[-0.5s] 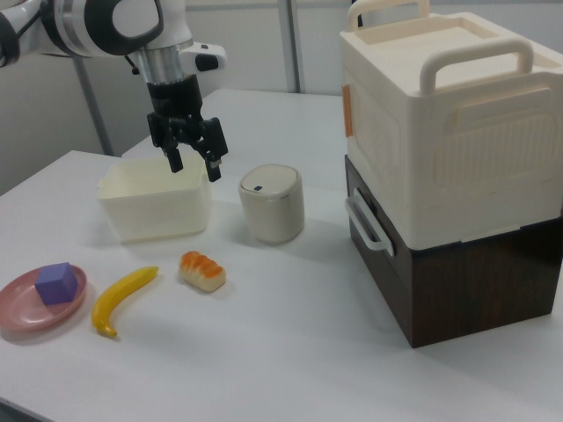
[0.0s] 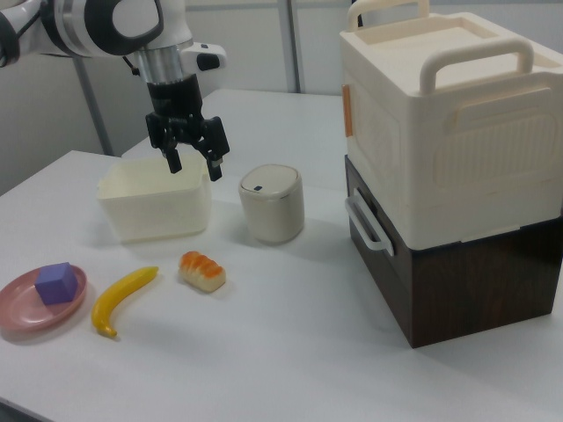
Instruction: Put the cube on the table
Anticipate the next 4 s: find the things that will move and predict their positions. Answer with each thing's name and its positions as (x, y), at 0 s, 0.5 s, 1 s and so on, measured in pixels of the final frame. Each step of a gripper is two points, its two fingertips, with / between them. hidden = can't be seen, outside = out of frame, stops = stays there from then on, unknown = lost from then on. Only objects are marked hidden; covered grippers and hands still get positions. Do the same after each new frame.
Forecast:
purple cube: (56, 283) (56, 283) (56, 283) (56, 283) (56, 283) (60, 276) (65, 264) (95, 273) (144, 296)
black robot gripper: (175, 171)/(216, 178) (123, 184)/(166, 188) (71, 197)/(116, 198) (21, 211)/(68, 208) (19, 254)/(65, 249) (28, 266)/(69, 262) (42, 260)/(77, 259) (77, 255)/(113, 254) (127, 251)/(168, 248)

